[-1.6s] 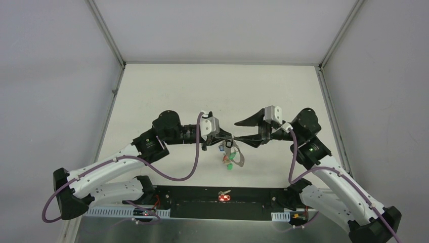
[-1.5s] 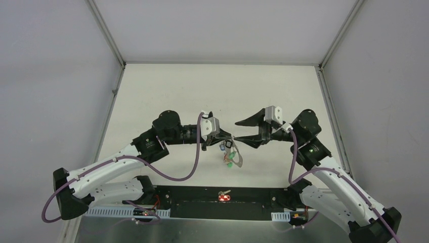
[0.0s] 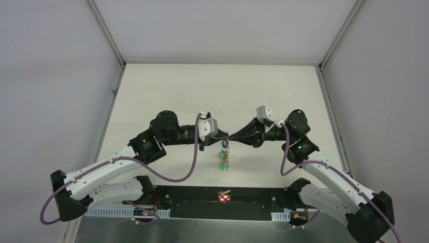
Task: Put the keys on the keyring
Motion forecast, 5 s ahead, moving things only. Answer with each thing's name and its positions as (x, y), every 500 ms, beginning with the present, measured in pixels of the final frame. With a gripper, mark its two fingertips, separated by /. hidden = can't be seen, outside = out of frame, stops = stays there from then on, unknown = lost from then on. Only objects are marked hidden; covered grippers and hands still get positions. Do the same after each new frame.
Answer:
large metal keyring with tagged keys: (225, 154) (231, 160) (237, 166) (237, 161) (235, 157) (235, 155) (241, 149) (247, 147) (250, 145) stops
robot's left gripper: (230, 136)/(230, 136) (220, 113)/(228, 136) (201, 114)/(218, 121) (193, 127)/(210, 131) (191, 137)/(208, 139) (197, 169)/(210, 168) (217, 184)/(224, 186) (218, 193)/(224, 197) (223, 193)/(227, 196) (223, 195)/(225, 196) (221, 195)/(221, 195)
robot's right gripper: (228, 137)/(228, 137) (229, 141)/(229, 141) (237, 151)/(237, 151) (241, 145)/(241, 145) (239, 141)/(239, 140) (235, 142)/(235, 141) (250, 136)/(250, 136) (258, 136)/(258, 136) stops

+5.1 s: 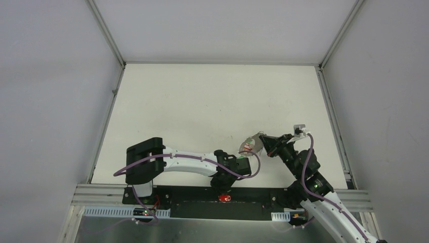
large metal keyring with tagged keys: (251, 145) (250, 147) (244, 152) (231, 160) stops
key with red head: (224, 196) (220, 176) (218, 160) (217, 146) (222, 148) (225, 148) (228, 149) stops
robot's left gripper: (221, 195)/(221, 195) (226, 187)/(226, 187) (210, 150)/(210, 150) (215, 139)/(215, 139) (224, 145)/(224, 145) (224, 143)/(224, 143) (229, 143)/(229, 143) (227, 142)/(227, 142) (230, 144)/(230, 144) stops
robot's right gripper: (260, 136)/(260, 136) (260, 136)/(260, 136) (252, 141)/(252, 141) (236, 149)/(236, 149) (234, 148)/(234, 148) (232, 143)/(232, 143) (234, 144)/(234, 144) stops

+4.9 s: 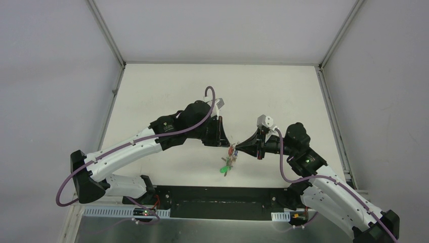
key with red head: (230, 150) (230, 150) (231, 150) (231, 151) (231, 151) (231, 150) (231, 150) (232, 148) (232, 148) (230, 155) (229, 160)
robot's left gripper: (231, 144)/(231, 144) (231, 144)/(231, 144) (231, 144)/(231, 144) (230, 145)/(230, 145) (231, 146)/(231, 146) (230, 144)/(230, 144) (232, 143)/(232, 143) (233, 142)/(233, 142) (237, 141)/(237, 141) (241, 144)/(241, 144) (234, 144)/(239, 144)

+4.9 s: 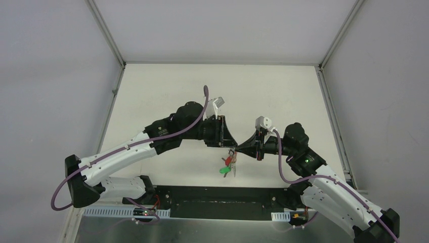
large metal keyring with tagged keys: (232, 160) (231, 156) (229, 151) (228, 147) (227, 142) (227, 143) (227, 146) (227, 146) (227, 147) (225, 148) (222, 148)
robot's left gripper: (235, 144)/(238, 144) (231, 142)/(239, 143) (224, 135)/(232, 143) (212, 132)/(224, 140) (206, 141)/(219, 145) (197, 143)/(211, 145) (192, 151)/(209, 152) (199, 155)/(215, 153) (208, 160)/(223, 157) (221, 144)/(231, 143) (234, 134)/(241, 136)
robot's right gripper: (235, 149)/(235, 148) (235, 149)/(235, 149) (235, 147)/(235, 147) (241, 131)/(241, 131) (232, 131)/(232, 131) (213, 130)/(213, 130) (211, 133)/(219, 126) (239, 119)/(249, 121) (242, 140)/(247, 143) (234, 146)/(239, 149) (242, 140)/(246, 144)

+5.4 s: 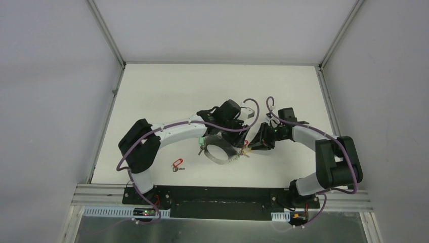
large metal keyring with tagged keys: (222, 148) (222, 149) (222, 149) (221, 149) (221, 148) (226, 146) (232, 144) (239, 142) (235, 147) (232, 150) (231, 150)
robot's left gripper: (239, 140)/(245, 146) (234, 146)/(241, 150) (223, 149)/(231, 151) (220, 148)/(229, 150) (220, 148)/(228, 150) (217, 147)/(226, 148) (216, 137)/(224, 142) (218, 126)/(223, 136) (230, 136)/(230, 144) (233, 135)/(233, 141) (234, 137)/(234, 139)
robot's right gripper: (248, 145)/(251, 148) (245, 154)/(247, 156) (240, 154)/(242, 155) (239, 152)/(239, 152) (236, 147)/(238, 149) (235, 145)/(235, 145) (236, 130)/(236, 130) (237, 125)/(237, 125) (236, 135)/(236, 135) (235, 137)/(235, 137) (233, 138)/(233, 138)

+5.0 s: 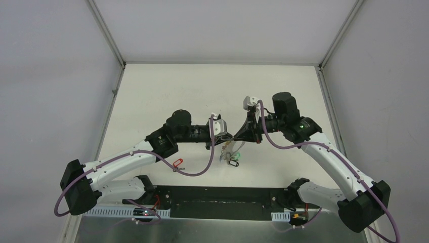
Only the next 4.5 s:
robot's left gripper: (234, 137)/(234, 138) (234, 134)/(234, 134) (229, 135)/(229, 135) (225, 138)/(225, 138) (226, 141)/(226, 141) (225, 135)/(227, 144) (211, 118)/(221, 128) (192, 138)/(204, 136) (168, 163)/(180, 158) (165, 169)/(174, 165)
robot's right gripper: (233, 138)/(233, 138) (234, 140)/(234, 133) (234, 141)/(235, 133) (227, 144)/(227, 140) (222, 143)/(222, 141) (222, 144)/(222, 144) (224, 145)/(224, 145) (225, 139)/(225, 139) stops

